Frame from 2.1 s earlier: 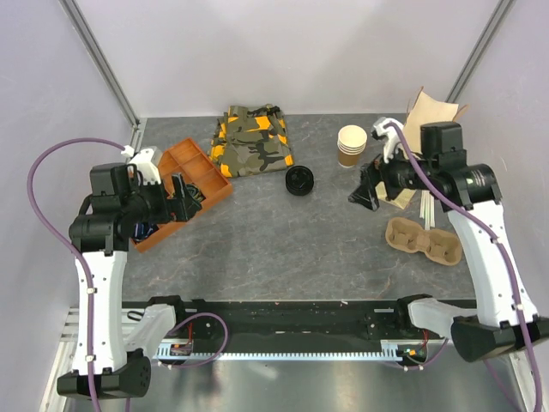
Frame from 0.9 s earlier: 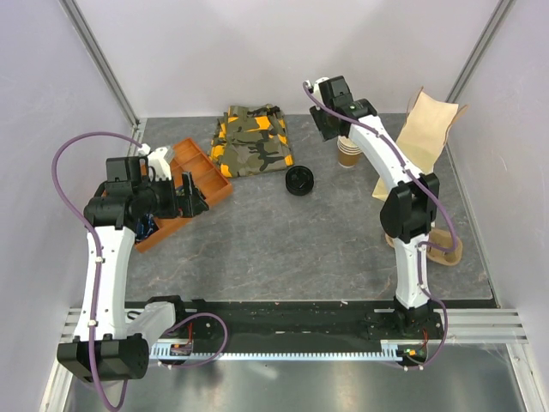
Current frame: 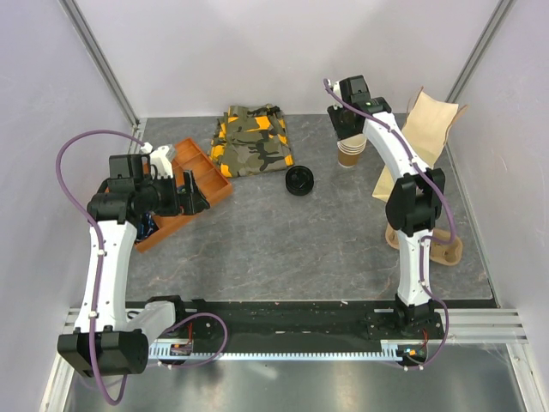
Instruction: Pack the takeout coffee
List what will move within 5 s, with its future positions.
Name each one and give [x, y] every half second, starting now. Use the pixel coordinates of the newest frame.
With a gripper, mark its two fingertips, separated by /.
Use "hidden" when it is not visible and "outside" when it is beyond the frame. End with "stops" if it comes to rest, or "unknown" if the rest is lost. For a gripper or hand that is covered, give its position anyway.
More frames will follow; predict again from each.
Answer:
single brown paper cup: [351, 142] [352, 142] [353, 143] [355, 144] [356, 144] [355, 145] [354, 146] [354, 146] [354, 149] [351, 156] [350, 157]
stack of brown paper cups: [351, 148] [351, 149] [352, 150] [354, 151] [354, 152] [353, 153] [353, 154] [353, 153] [352, 157] [350, 165] [349, 165]
robot's left gripper: [182, 206]/[208, 205] [183, 205]/[208, 204] [184, 205]/[209, 204] [184, 205]/[209, 204] [185, 205]/[210, 203] [185, 204]/[210, 203] [185, 204]/[210, 203] [195, 195]/[217, 194] [266, 164]/[279, 160] [308, 155]/[315, 145] [328, 152]/[329, 149]
robot's right gripper: [339, 138]/[345, 135] [341, 141]/[347, 139] [343, 142]/[344, 141] [345, 142]/[345, 142] [346, 142]/[346, 142] [345, 143]/[346, 143] [343, 144]/[345, 144] [345, 142]/[345, 142] [346, 151]/[346, 151] [342, 155]/[342, 155] [341, 152]/[341, 152]

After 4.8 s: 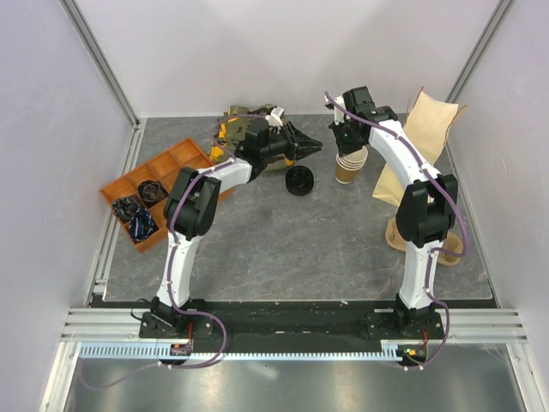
single brown paper cup: [351, 156] [349, 157] [347, 158] [346, 160] [346, 161] [347, 161] [349, 157] [352, 148] [350, 140] [300, 182] hidden
robot's left gripper: [321, 148]/[322, 145] [332, 151]/[333, 150] [332, 151]/[333, 150] [332, 152]/[333, 151] [333, 153]/[333, 153] [332, 155]/[332, 155] [333, 156]/[333, 156] [335, 158]/[336, 156] [330, 146]/[335, 138] [239, 132]/[250, 119] [191, 159]/[209, 157]
robot's right gripper: [341, 155]/[341, 155] [340, 151]/[340, 151] [337, 153]/[337, 153] [336, 154]/[336, 154] [336, 154]/[336, 154] [334, 151]/[334, 151] [338, 148]/[338, 148] [341, 141]/[341, 141] [339, 134]/[339, 134] [290, 182]/[290, 182] [261, 242]/[261, 242]

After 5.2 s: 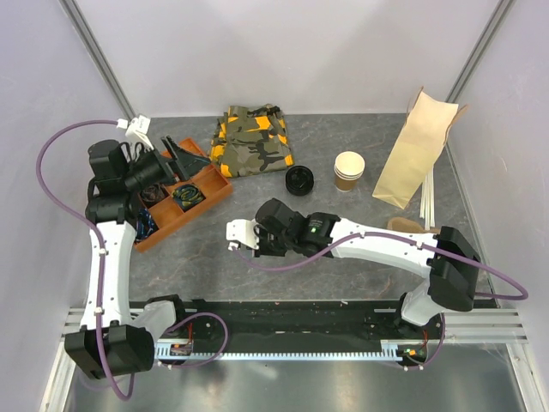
robot's right gripper: [262, 244]/[262, 244] [265, 246]/[265, 246] [268, 252]/[268, 244] [257, 214]/[265, 183] [300, 174]/[311, 162] [306, 178]/[314, 170] [309, 176]/[315, 170] [308, 174]/[314, 170] [310, 173]/[313, 170] stops

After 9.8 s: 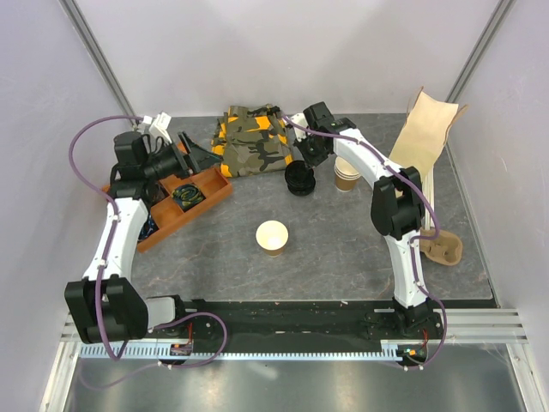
black plastic lid: [298, 173] [297, 170] [298, 171] [298, 173] [298, 173] [298, 172] [298, 172] [298, 172] [297, 173] [292, 179] [271, 182]
robot's left gripper: [211, 163]/[223, 158] [255, 164]/[263, 187] [286, 183]/[282, 195] [294, 177]/[290, 188] [297, 177]/[294, 185] [298, 178]/[296, 183] [298, 181]/[297, 182] [298, 182]/[298, 183] [297, 181]/[297, 182] [289, 190]/[289, 191] [263, 192]/[263, 193]
robot's right gripper: [309, 167]/[309, 167] [309, 164]/[309, 164] [308, 166]/[308, 166] [309, 166]/[309, 166] [309, 166]/[309, 166] [310, 165]/[310, 165] [311, 165]/[311, 165] [307, 168]/[314, 162] [295, 152]/[313, 138] [307, 126]/[328, 106] [323, 169]/[339, 142]

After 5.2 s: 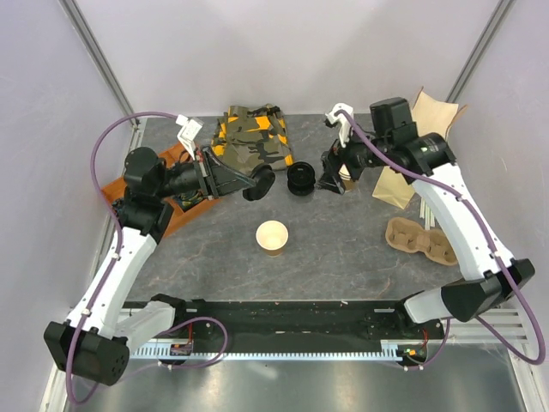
black plastic lid: [259, 183] [250, 188] [246, 183] [245, 181] [245, 181] [244, 181] [244, 182] [252, 189] [273, 210] [273, 239] [269, 233]
robot's left gripper: [255, 181]/[255, 181] [247, 183]/[247, 183] [238, 173]/[238, 173] [238, 173]/[237, 173] [238, 173]/[237, 172] [237, 172]/[237, 172] [238, 173]/[237, 172] [238, 184]/[236, 170] [186, 175]/[208, 168] [172, 181]/[198, 177] [174, 181]/[200, 177]
robot's right gripper: [316, 185]/[330, 162] [277, 176]/[281, 167] [258, 172]/[261, 166] [257, 173]/[259, 168] [255, 171]/[257, 168] [254, 170]/[254, 169] [255, 171]/[255, 171] [262, 177]/[262, 177] [285, 201]/[285, 201] [278, 224]/[278, 224] [273, 220]/[273, 220]

